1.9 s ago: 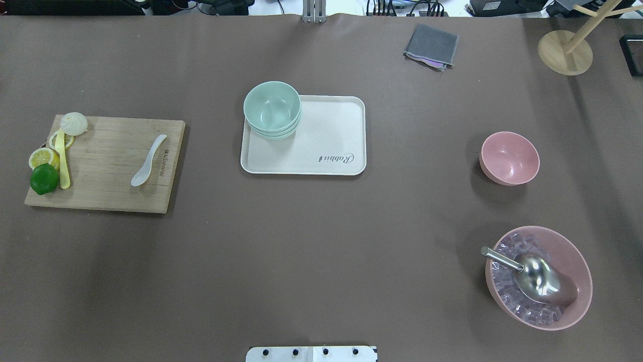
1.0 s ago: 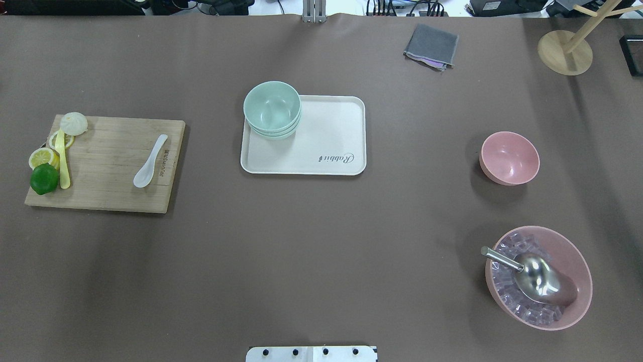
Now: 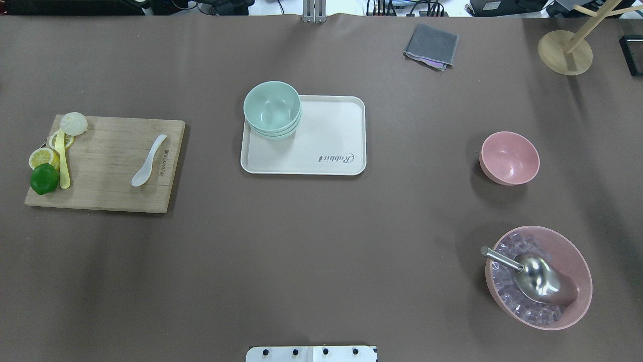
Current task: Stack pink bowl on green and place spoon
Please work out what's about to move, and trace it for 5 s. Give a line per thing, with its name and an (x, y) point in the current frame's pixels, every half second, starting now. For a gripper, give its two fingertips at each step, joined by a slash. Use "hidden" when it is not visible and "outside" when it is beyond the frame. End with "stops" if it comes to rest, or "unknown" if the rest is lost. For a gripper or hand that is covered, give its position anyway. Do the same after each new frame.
small pink bowl: (509, 158) (509, 158) (509, 158) (509, 158) (509, 158) (509, 158) (509, 158) (509, 158) (509, 158) (501, 153) (488, 139)
robot's left gripper: outside outside outside outside outside outside (42, 91)/(82, 92) (56, 93)/(96, 94) (57, 94)/(97, 94) (58, 95)/(98, 95) (103, 111)/(142, 113)
robot's right gripper: outside outside outside outside outside (608, 87)/outside (529, 112)/(566, 115) (515, 140)/(547, 144) (516, 150)/(542, 152) (519, 153)/(521, 153) (508, 143)/(509, 144)

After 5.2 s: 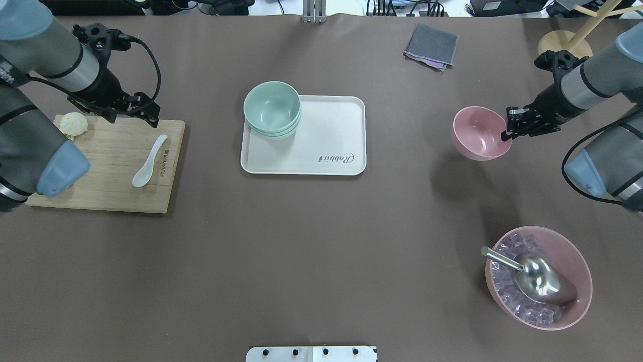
small pink bowl: (482, 133) (473, 124) (467, 118) (465, 117) (465, 117) (465, 117) (465, 117) (465, 117) (461, 116) (401, 103) (341, 90)
white soup spoon: (149, 163) (149, 163) (149, 163) (149, 163) (149, 163) (149, 163) (149, 163) (149, 163) (150, 162) (142, 154) (134, 145)
robot's left gripper: (114, 118)/(153, 123) (121, 123)/(156, 132) (129, 133)/(161, 142) (135, 139)/(164, 147) (139, 144)/(166, 151) (142, 146)/(164, 152) (145, 149)/(165, 155) (151, 152)/(159, 155) (155, 152)/(161, 154) (146, 139)/(152, 140) (137, 131)/(143, 132)
robot's right gripper: (502, 139)/(504, 139) (493, 130)/(494, 130) (487, 125)/(488, 125) (486, 124)/(487, 125) (486, 124)/(487, 125) (486, 124)/(487, 125) (486, 124)/(488, 125) (486, 124)/(488, 125) (485, 122)/(486, 123) (451, 93)/(452, 93) (378, 81)/(379, 82)

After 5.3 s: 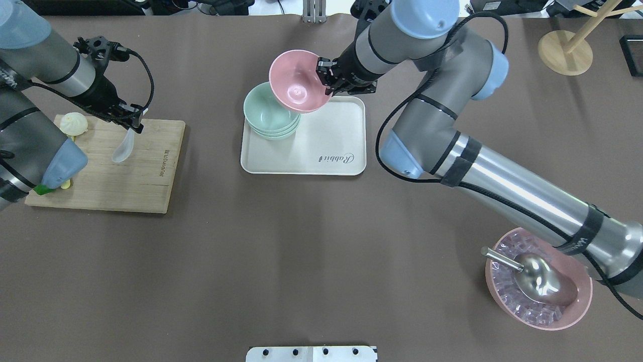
small pink bowl: (300, 81) (281, 85) (269, 89) (271, 103) stops
white soup spoon: (129, 139) (129, 138) (129, 138) (130, 137) (141, 128) (188, 108) (239, 99) (269, 90) (272, 89) (265, 101) (261, 101)
robot's left gripper: (133, 128)/(139, 129) (132, 128)/(139, 129) (132, 127)/(139, 129) (133, 127)/(139, 128) (144, 119)/(150, 120) (188, 94)/(194, 95) (248, 86)/(254, 87) (273, 75)/(279, 75) (271, 71)/(278, 71) (259, 68)/(279, 69) (196, 64)/(230, 65)
robot's right gripper: (329, 91)/(331, 92) (299, 96)/(300, 97) (298, 98)/(299, 98) (288, 92)/(305, 99) (283, 78)/(318, 95) (341, 69)/(375, 87) (376, 69)/(408, 85) (379, 69)/(411, 85) (378, 69)/(411, 85) (380, 69)/(412, 85) (441, 61)/(474, 75)

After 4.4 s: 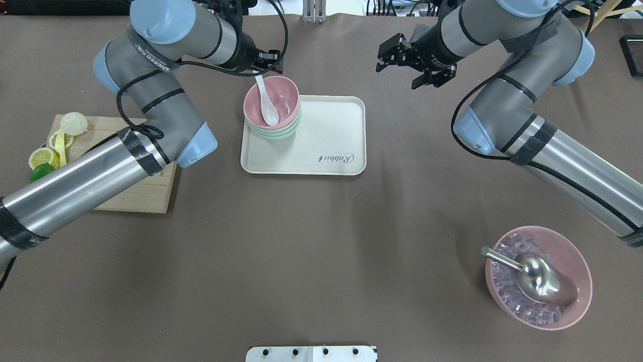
robot's left gripper: (264, 69)/(279, 70) (217, 65)/(250, 66) (111, 53)/(145, 52) outside/(36, 61) outside outside outside stops
robot's right gripper: (379, 70)/(411, 85) (417, 62)/(449, 78) (528, 79)/(562, 84) (616, 103)/outside outside outside outside outside stops

